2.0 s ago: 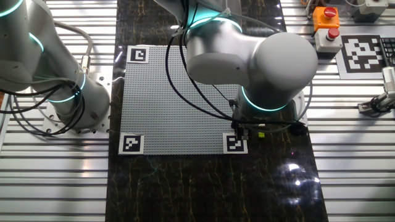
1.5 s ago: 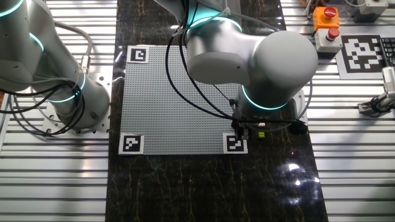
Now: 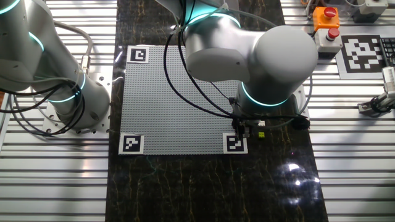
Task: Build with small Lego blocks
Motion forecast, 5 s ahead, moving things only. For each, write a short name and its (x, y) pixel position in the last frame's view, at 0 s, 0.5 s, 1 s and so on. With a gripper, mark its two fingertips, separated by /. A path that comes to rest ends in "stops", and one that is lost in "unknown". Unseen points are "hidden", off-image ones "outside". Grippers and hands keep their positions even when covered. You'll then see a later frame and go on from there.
gripper: (237, 122)/(238, 133) (237, 128)/(237, 128) (238, 128)/(238, 128) (240, 128)/(240, 128) (250, 128)/(250, 128) (258, 129)/(260, 135) (261, 132)/(262, 138) stops

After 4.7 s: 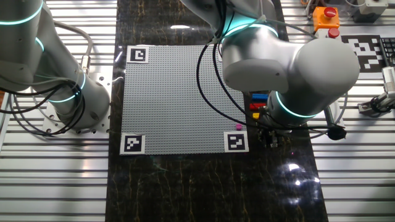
gripper: (261, 134)/(262, 139) (261, 134)/(262, 138) (258, 131)/(258, 135) (249, 128)/(250, 132) (243, 125)/(243, 129) (240, 125)/(240, 129) stops

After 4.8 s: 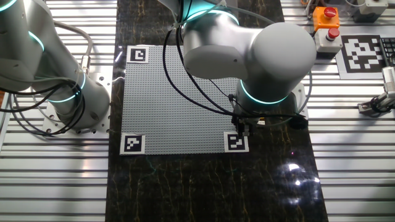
gripper: (238, 124)/(239, 128) (238, 124)/(239, 128) (239, 124)/(239, 128) (239, 124)/(239, 128) (239, 124)/(239, 128) (239, 124)/(239, 128) (245, 116)/(247, 131) (258, 119)/(260, 132) (261, 123)/(262, 129) (261, 123)/(263, 129) (261, 123)/(261, 123)

